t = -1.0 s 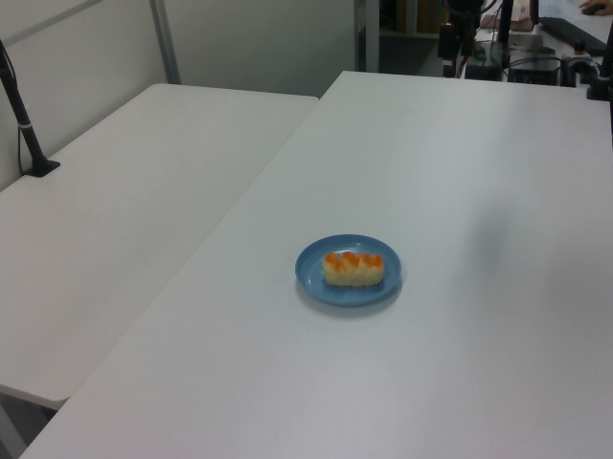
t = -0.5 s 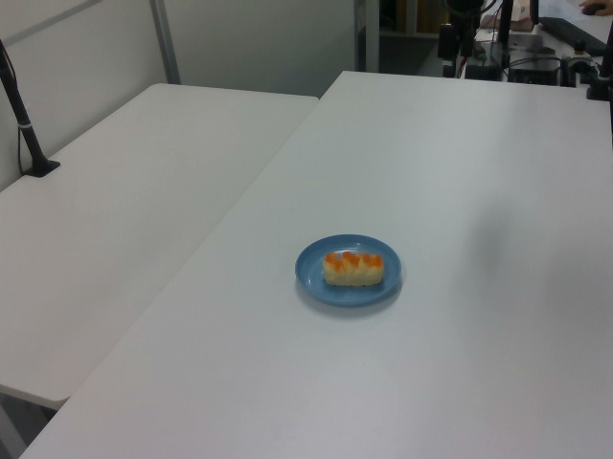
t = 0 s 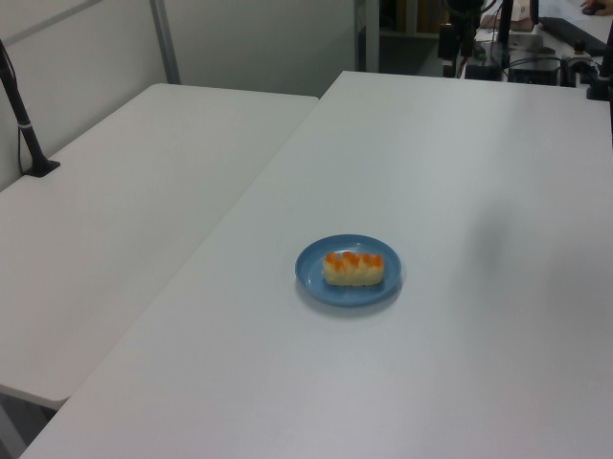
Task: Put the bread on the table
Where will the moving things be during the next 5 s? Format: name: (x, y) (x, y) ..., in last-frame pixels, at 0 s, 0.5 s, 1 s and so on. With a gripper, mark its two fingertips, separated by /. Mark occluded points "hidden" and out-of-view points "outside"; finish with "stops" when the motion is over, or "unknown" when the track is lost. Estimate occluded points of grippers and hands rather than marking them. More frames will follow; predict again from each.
yellow bread loaf with orange top: (352, 269) (352, 269) (352, 269) (352, 269) (352, 269) (352, 269) (350, 251) (355, 201) (377, 177) (388, 187) (388, 187)
gripper: (465, 58)/(449, 77) (456, 74)/(442, 91) (414, 126)/(403, 144) (379, 206)/(369, 233) (365, 243)/(353, 272) (356, 255)/(345, 283) (347, 261)/(342, 270) (354, 198)/(349, 206) (378, 172)/(372, 182) (391, 177)/(380, 193) (393, 131)/(378, 151)

